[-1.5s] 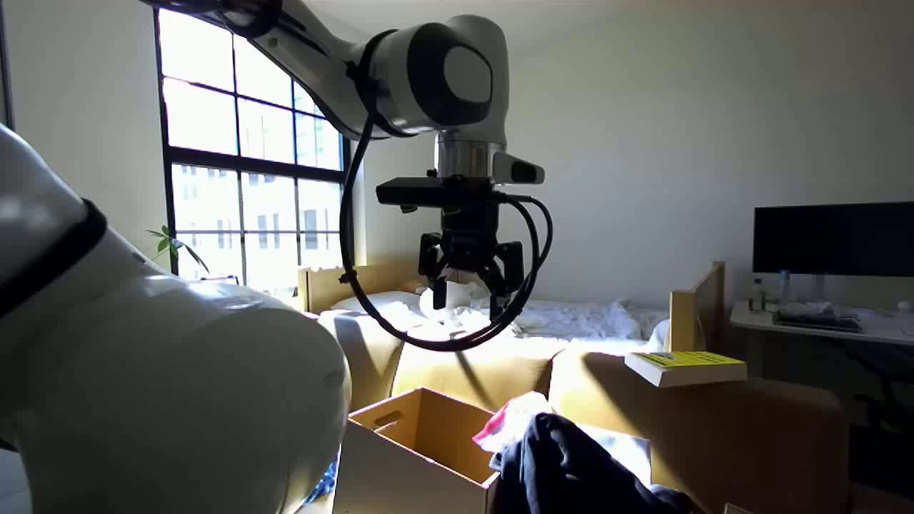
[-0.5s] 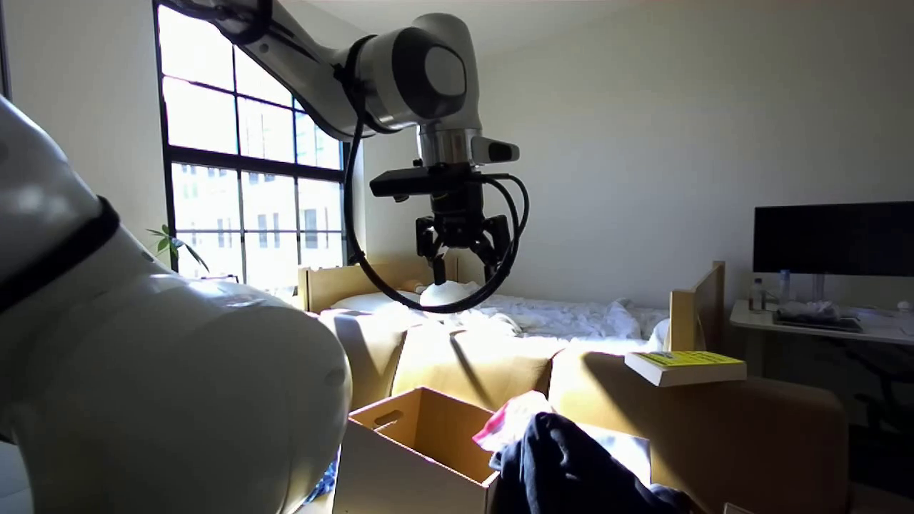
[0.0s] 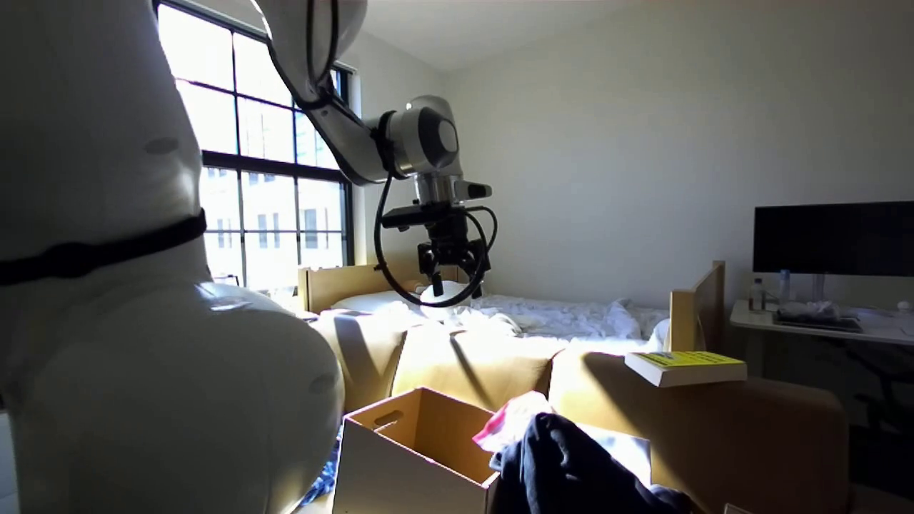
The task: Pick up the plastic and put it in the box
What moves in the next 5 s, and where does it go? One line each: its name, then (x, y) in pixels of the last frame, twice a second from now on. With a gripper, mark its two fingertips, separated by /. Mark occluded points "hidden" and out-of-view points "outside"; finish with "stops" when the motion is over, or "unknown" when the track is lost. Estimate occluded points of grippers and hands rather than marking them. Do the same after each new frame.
gripper: (475, 296)/(440, 295) (483, 322)/(455, 320) (488, 324)/(459, 329) (504, 359)/(473, 365) (503, 372)/(472, 376) (506, 397)/(477, 400) (503, 453)/(474, 451) (501, 442)/(479, 444) (523, 444)/(511, 449) (514, 449)/(511, 455) (501, 442)/(501, 442)

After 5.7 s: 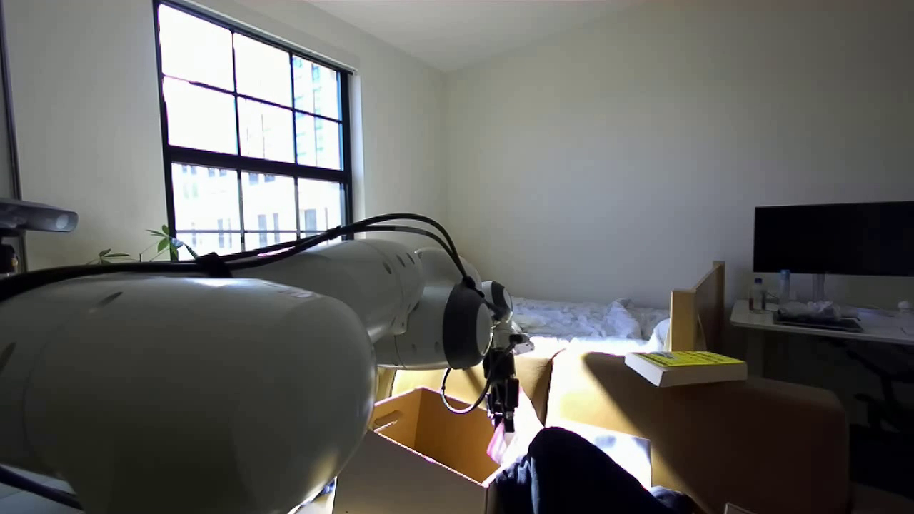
clear plastic zip bag with pink seal: (521, 437) (524, 442) (525, 442) (523, 440) (534, 447) (539, 448) (537, 440) (533, 427) (522, 411) (492, 391) (431, 390)
gripper: (510, 432)/(502, 437) (525, 430)/(507, 437) (529, 439)/(515, 444) (513, 443)/(508, 443) (526, 445)/(525, 445) (534, 431)/(533, 431) (519, 421)/(517, 421) (525, 406)/(524, 406) (507, 388)/(506, 388) (473, 357)/(472, 358) (451, 345)/(451, 345)

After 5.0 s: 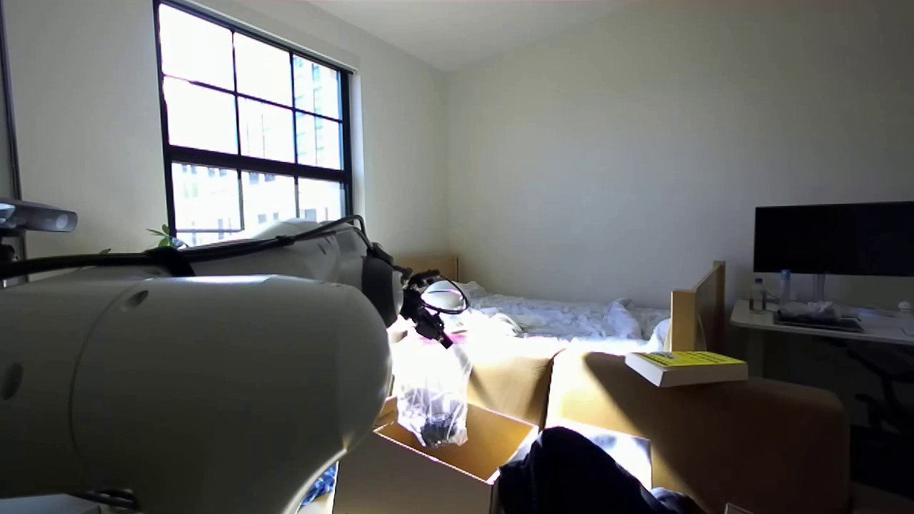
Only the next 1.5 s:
clear plastic zip bag with pink seal: (431, 390) (438, 404) (433, 437) (433, 437)
gripper: (451, 345)/(451, 345) (465, 342)/(463, 344) (471, 331)/(463, 338) (476, 325)/(463, 333)

